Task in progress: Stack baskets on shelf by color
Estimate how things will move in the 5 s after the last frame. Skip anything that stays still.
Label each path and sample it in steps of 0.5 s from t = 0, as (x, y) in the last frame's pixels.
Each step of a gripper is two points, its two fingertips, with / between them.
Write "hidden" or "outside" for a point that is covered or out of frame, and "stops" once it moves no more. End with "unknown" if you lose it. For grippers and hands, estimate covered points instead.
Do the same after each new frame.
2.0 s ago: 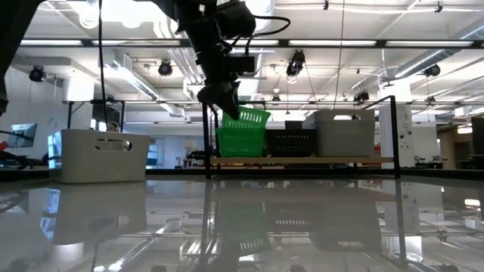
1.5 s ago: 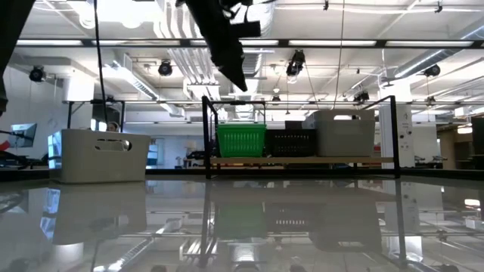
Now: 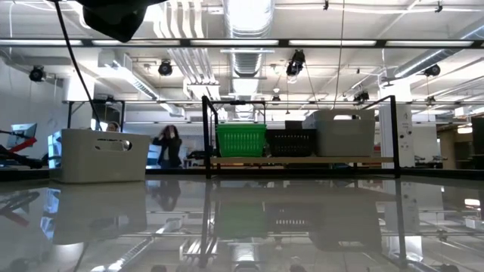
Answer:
black plastic basket: hidden hidden (429, 128) (276, 57) (286, 107) (290, 122) (290, 131) (290, 133) (295, 133) (297, 138) (297, 141)
white bin with handle slots: (340, 133) (340, 133) (340, 133) (340, 133) (340, 133) (340, 133) (340, 133) (340, 133) (351, 133) (357, 133) (357, 133)
robot's left gripper: outside (191, 6)/outside (191, 8)/outside outside outside stops
robot's right gripper: outside outside outside (256, 59)/(256, 59) (267, 105)/(267, 105) (271, 121)/(271, 121) (269, 126)/(269, 124) (285, 131)/(285, 129) (295, 130)/(295, 130) (292, 130)/(293, 127) (291, 139)/(291, 137)

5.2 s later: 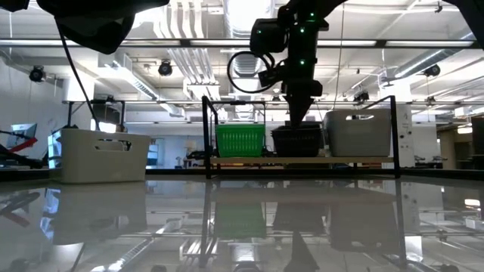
white bin with handle slots: (357, 133) (357, 133) (357, 133) (357, 133) (357, 133) (357, 133) (357, 133) (357, 133) (356, 133) (352, 133) (344, 133)
robot's right gripper: (291, 139)/(290, 138) (291, 132)/(291, 132) (294, 131)/(293, 128) (282, 140)/(283, 139) (281, 138)/(281, 138) (283, 137)/(282, 134) (312, 105)/(312, 103) (330, 121)/(333, 119) (330, 129)/(331, 128) (328, 128)/(328, 128) (328, 127)/(327, 126)

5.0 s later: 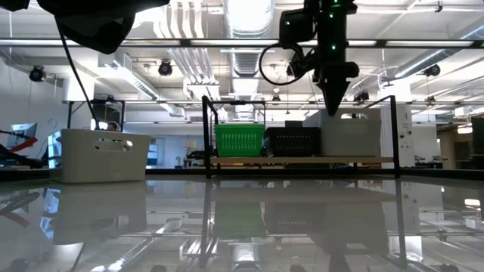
white bin with handle slots: (99, 156) (99, 156) (99, 156) (99, 156) (97, 156) (114, 156) (151, 147) (296, 124) (336, 135) (340, 145) (340, 145)
robot's left gripper: outside outside (124, 7)/outside (105, 106)/(110, 108) (99, 123)/(109, 126) (105, 141)/(114, 143) (135, 156)/(135, 156) (286, 143)/(286, 143) (346, 127)/(371, 102) outside (162, 64)/(158, 19)
robot's right gripper: (328, 127)/(327, 126) (301, 85)/(302, 86) (343, 65)/(334, 69) (379, 239)/(374, 232) (366, 201)/(361, 195) (372, 201)/(366, 195) outside outside outside outside/(423, 1) (282, 72)/(283, 88)

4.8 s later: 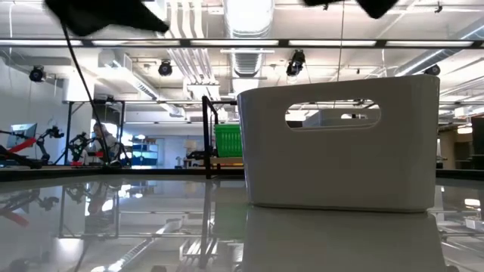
white bin with handle slots: (340, 145) (340, 145) (393, 115) (335, 21) (335, 64) (340, 91) (343, 109) (344, 115) (344, 121) stops
robot's left gripper: (171, 18)/outside (169, 102)/(167, 58) (176, 130)/(176, 93) (178, 132)/(179, 97) (180, 134)/(183, 101) (181, 134)/(184, 101) (181, 134)/(184, 100) (181, 134)/(183, 100) (180, 134)/(182, 100) (189, 131)/(195, 99) (189, 83)/(191, 47)
robot's right gripper: (310, 11)/(299, 41) (268, 147)/(274, 146) (385, 144)/(385, 144) outside (341, 76)/(341, 76) (345, 105)/(345, 105) (346, 101)/(344, 99) (348, 83)/(347, 86) (379, 71)/(379, 71) (387, 81)/(387, 81) (386, 84)/(386, 84)

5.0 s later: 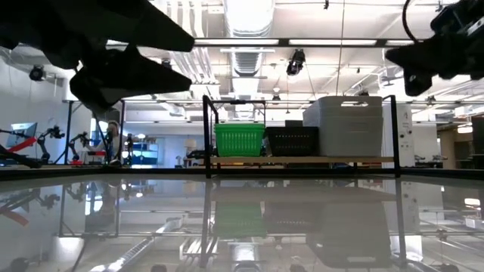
robot's left gripper: (189, 83)/(191, 47) (167, 94)/(167, 68) (149, 83)/(149, 65) (148, 63)/(147, 57) (136, 77)/(136, 77) (119, 61)/(119, 61) (112, 64)/(112, 64) (113, 72)/(113, 72) (113, 74)/(113, 74) (113, 77)/(113, 77) (114, 80)/(114, 80)
robot's right gripper: (386, 84)/(386, 84) (372, 103)/(372, 103) (368, 114)/(368, 114) (368, 114)/(368, 114) (368, 114)/(368, 114) (368, 114)/(368, 114) (368, 114)/(368, 114) (367, 113)/(367, 113) (369, 110)/(369, 110) (382, 97)/(382, 97) (381, 98)/(381, 98)

